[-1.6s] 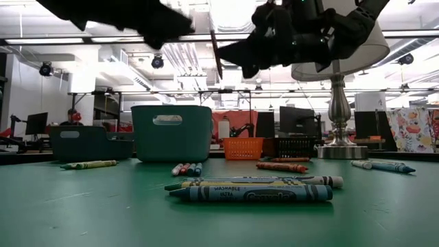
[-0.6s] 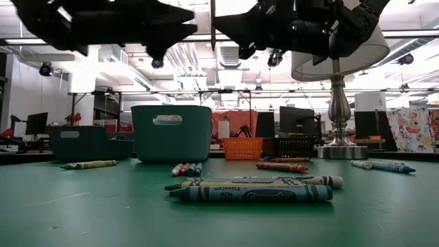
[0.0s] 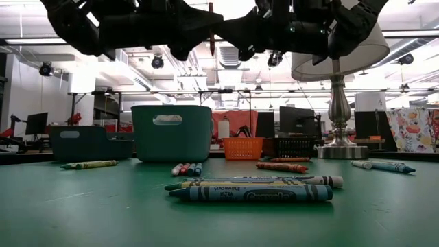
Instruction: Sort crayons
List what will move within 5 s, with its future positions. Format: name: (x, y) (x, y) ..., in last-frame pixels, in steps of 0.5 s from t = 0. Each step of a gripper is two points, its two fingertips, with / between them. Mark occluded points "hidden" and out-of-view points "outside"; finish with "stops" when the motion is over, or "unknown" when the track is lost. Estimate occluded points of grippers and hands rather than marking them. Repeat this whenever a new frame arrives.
red crayon: (212, 29) (211, 34) (210, 39) (197, 47) (142, 69) (110, 104) hidden hidden hidden hidden hidden
robot's left gripper: (221, 26)/(220, 20) (219, 24)/(219, 22) (216, 25)/(216, 25) (206, 40)/(206, 40) (144, 72)/(144, 72) (108, 109)/(108, 109) (101, 123)/(104, 124) (116, 100)/(120, 101) (152, 60)/(154, 59) (153, 56)/(156, 56) (154, 54)/(157, 54)
robot's right gripper: (211, 28)/(211, 28) (211, 34)/(210, 36) (212, 35)/(211, 41) (217, 50)/(219, 58) (225, 48)/(229, 56) (226, 55)/(230, 63) (226, 57)/(231, 66) (231, 70)/(236, 81) (259, 94)/(268, 103) (309, 109)/(322, 114) (347, 139)/(367, 140)

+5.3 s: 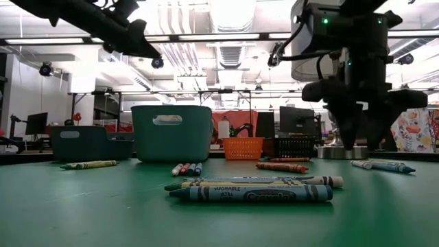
white crayon: (361, 165) (359, 164) (356, 164) (332, 155) (298, 139) (282, 120) hidden hidden hidden hidden hidden
robot's left gripper: (156, 56)/(158, 56) (157, 59)/(160, 59) (158, 59)/(160, 58) (158, 56)/(161, 56) (158, 56)/(161, 55) (158, 58)/(160, 57) (158, 58)/(160, 57) (161, 65)/(163, 64) (163, 68)/(166, 67) (163, 68)/(166, 67) (166, 53)/(167, 50)
robot's right gripper: (353, 150)/(373, 150) (342, 156)/(363, 159) (342, 169)/(361, 169) (335, 171)/(338, 171) (288, 136)/(289, 136) (285, 128)/(286, 128) (290, 147)/(291, 147) (290, 147)/(290, 147) (290, 148)/(290, 148) (285, 146)/(291, 146) (269, 117)/(273, 118)

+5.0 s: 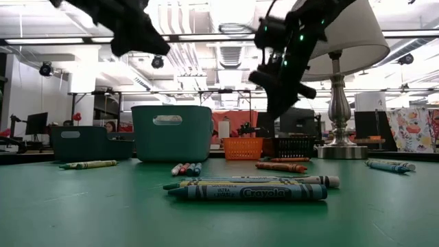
orange crayon: hidden hidden hidden hidden hidden hidden hidden hidden (54, 98) (87, 89) (109, 102)
robot's left gripper: (166, 53)/(167, 50) (92, 64)/(96, 59) outside/(7, 82) outside outside outside outside outside (34, 122)/(34, 122) (116, 79)/(116, 79) (115, 93)/(115, 93)
robot's right gripper: (269, 117)/(273, 118) (249, 97)/(252, 99) (248, 94)/(251, 95) (245, 90)/(248, 91) (244, 87)/(246, 89) (245, 93)/(248, 94) (243, 92)/(246, 94) (243, 92)/(246, 94) (243, 92)/(246, 94) (241, 90)/(243, 92) (241, 90)/(243, 92)

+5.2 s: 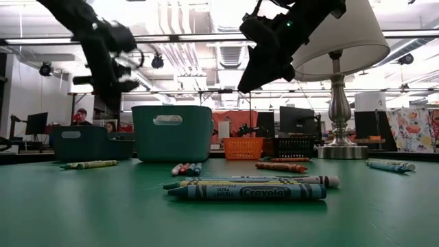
green crayon: (390, 165) (390, 165) (390, 165) (390, 165) (390, 165) (390, 165) (390, 165) (390, 165) (402, 164) (410, 164) (410, 164)
robot's left gripper: (114, 111)/(114, 111) (107, 128)/(109, 129) (116, 107)/(119, 108) (150, 60)/(152, 59) (163, 49)/(165, 48) (167, 57)/(169, 56) (169, 58)/(171, 57) stops
robot's right gripper: (240, 90)/(243, 92) (238, 87)/(241, 88) (239, 88)/(242, 90) (264, 97)/(268, 101) (386, 134)/(388, 132) (389, 153)/(396, 150) (374, 156)/(383, 152) (378, 157)/(388, 153) (393, 164)/(402, 160) (392, 149)/(398, 146) (409, 162)/(411, 159)

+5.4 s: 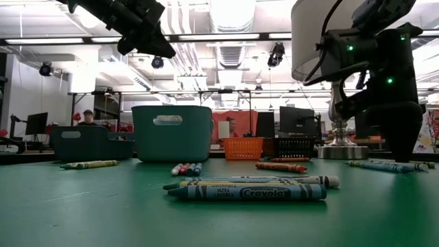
green crayon: (410, 164) (371, 132) (263, 78) (211, 73) hidden hidden hidden hidden hidden hidden hidden
robot's left gripper: (171, 56)/(173, 54) (172, 53)/(174, 52) (165, 37)/(167, 35) (144, 15)/(145, 12) (136, 15)/(137, 12) (136, 19)/(137, 17) (136, 20)/(138, 18) (140, 21)/(142, 19) (140, 21)/(142, 19) (140, 23)/(142, 21) (140, 42)/(141, 39)
robot's right gripper: (412, 172)/(412, 170) (382, 138)/(382, 138) (242, 57)/(242, 57) (194, 44)/(194, 45) (189, 103)/(189, 103) (189, 127)/(189, 127) (192, 129)/(192, 129) (197, 135)/(197, 135) (195, 134)/(195, 134) (193, 122)/(196, 122) (199, 76)/(200, 78)

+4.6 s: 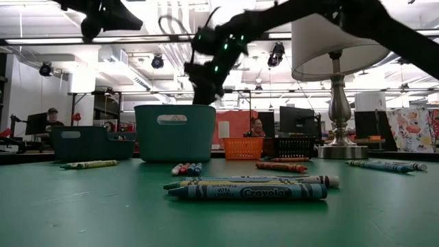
robot's left gripper: (140, 27)/(141, 25) (138, 44)/(139, 40) (103, 49)/(105, 44) outside outside outside outside outside outside outside outside
robot's right gripper: (194, 112)/(197, 112) (201, 70)/(203, 72) (217, 47)/(216, 52) (219, 42)/(217, 47) (215, 40)/(214, 44) (215, 40)/(214, 44) (215, 41)/(214, 46) (218, 49)/(217, 53) (218, 49)/(217, 54) stops

